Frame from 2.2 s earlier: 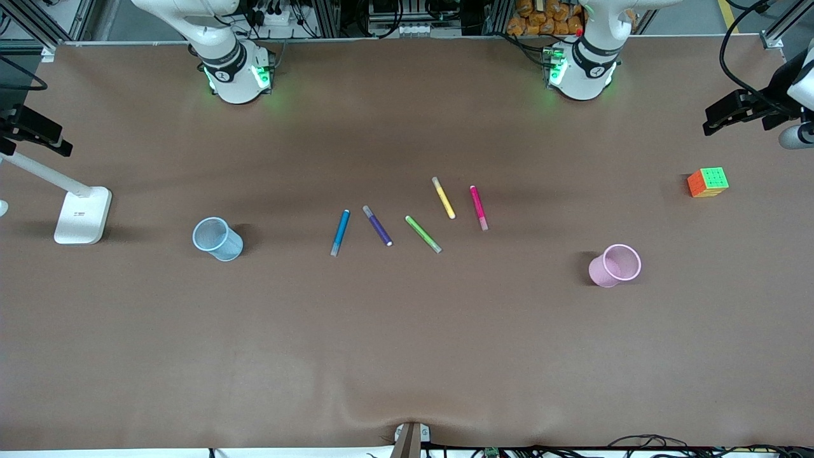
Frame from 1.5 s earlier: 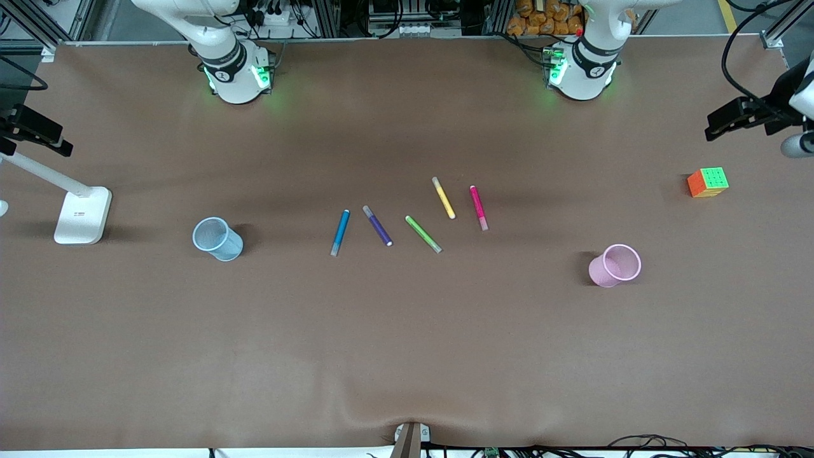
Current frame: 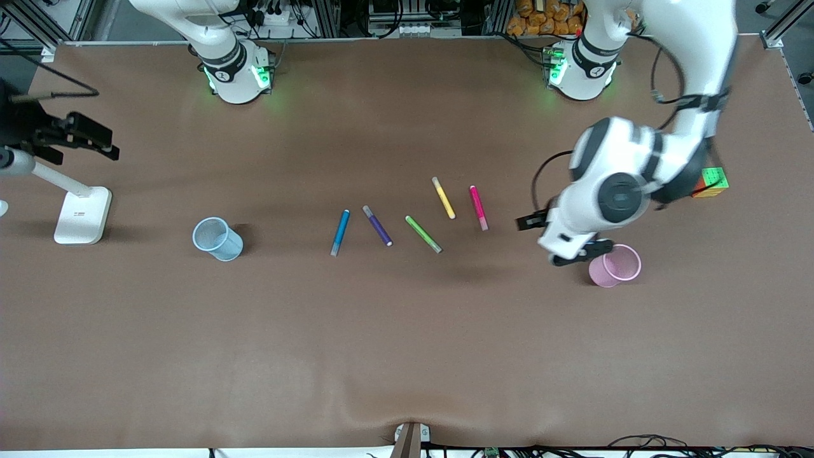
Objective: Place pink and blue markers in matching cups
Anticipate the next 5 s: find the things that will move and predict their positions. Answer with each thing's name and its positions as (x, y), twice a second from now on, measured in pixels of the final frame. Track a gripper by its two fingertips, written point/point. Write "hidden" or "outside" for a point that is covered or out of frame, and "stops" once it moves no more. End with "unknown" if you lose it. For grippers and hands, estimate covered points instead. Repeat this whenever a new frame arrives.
pink marker: (478, 207) (478, 207) (478, 207) (478, 207) (477, 207) (477, 209) (520, 213) (571, 220) (619, 237) (648, 255) (648, 267)
robot's left gripper: (530, 224)/(568, 214) (494, 227)/(525, 214) (485, 223)/(511, 212) (481, 222)/(503, 213) (478, 224)/(495, 217) (482, 223)/(487, 221) (517, 228)/(523, 225) (584, 240)/(590, 236) (634, 253)/(640, 248) (671, 274)/(677, 269) (671, 285)/(676, 280)
robot's right gripper: (64, 159)/(116, 155) (71, 176)/(121, 173) (88, 197)/(137, 194) (141, 238)/(186, 231) (204, 247)/(244, 239) (275, 252)/(313, 252) (296, 251)/(331, 250) (310, 248)/(343, 247) (318, 245)/(350, 246) (322, 243)/(352, 244) (332, 246)/(343, 246)

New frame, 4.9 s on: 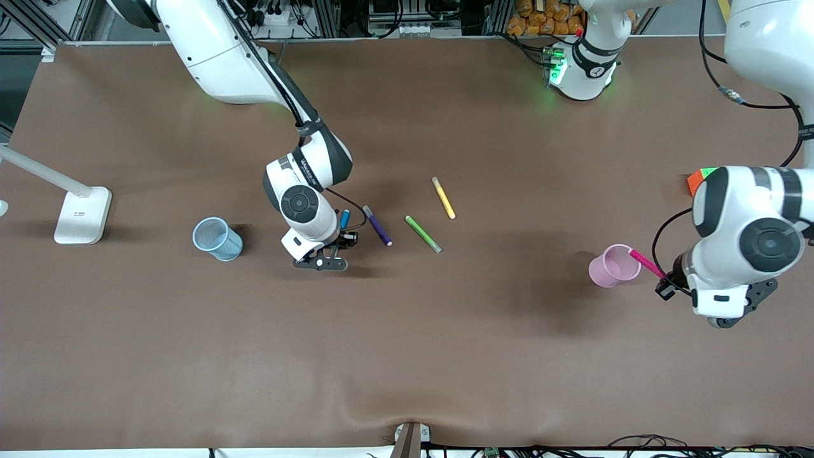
pink marker: (650, 266) (639, 271) (634, 270) (625, 270) stops
blue marker: (341, 233) (335, 234) hidden (265, 258) (246, 250) (223, 244) (216, 238) (217, 228) stops
robot's left gripper: (671, 284)/(677, 279) (661, 288)/(666, 283) (657, 287)/(662, 281) (649, 286)/(654, 280) (646, 290)/(657, 277) (649, 292)/(681, 266) (671, 260)/(710, 237) (724, 201)/(772, 186) (728, 169)/(779, 155) (711, 150)/(765, 140) (715, 155)/(769, 145)
robot's right gripper: (329, 245)/(345, 246) (331, 250)/(337, 250) (300, 266)/(306, 263) (269, 273)/(275, 269) (254, 253)/(260, 249) (226, 256)/(232, 251) (218, 253)/(223, 248) (230, 240)/(234, 234) (229, 226)/(232, 219) (232, 220)/(233, 213) (224, 223)/(225, 216)

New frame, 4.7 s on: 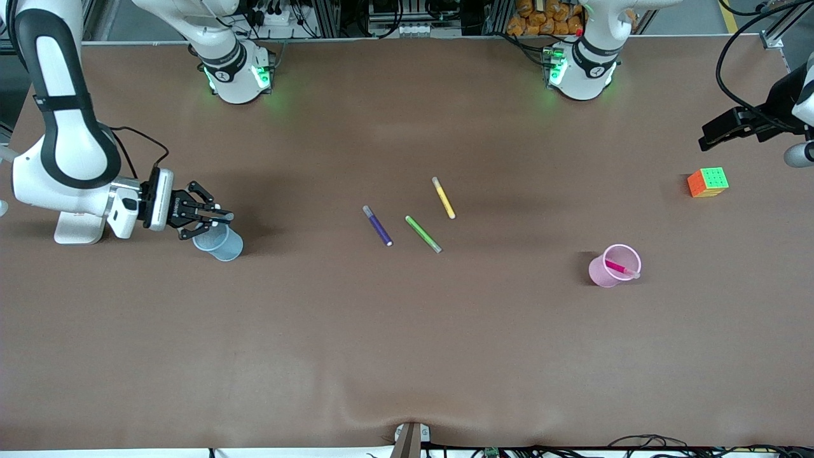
blue marker: (216, 219) (214, 226) (213, 231) (215, 237) stops
robot's right gripper: (230, 221)/(231, 215) (221, 225)/(222, 218) (221, 227)/(221, 220) (210, 242)/(211, 208) (195, 246)/(196, 207) (184, 241)/(190, 200) (169, 231)/(184, 191) (154, 224)/(177, 187) (118, 211)/(152, 183) (67, 188)/(112, 171) (65, 166)/(111, 159)

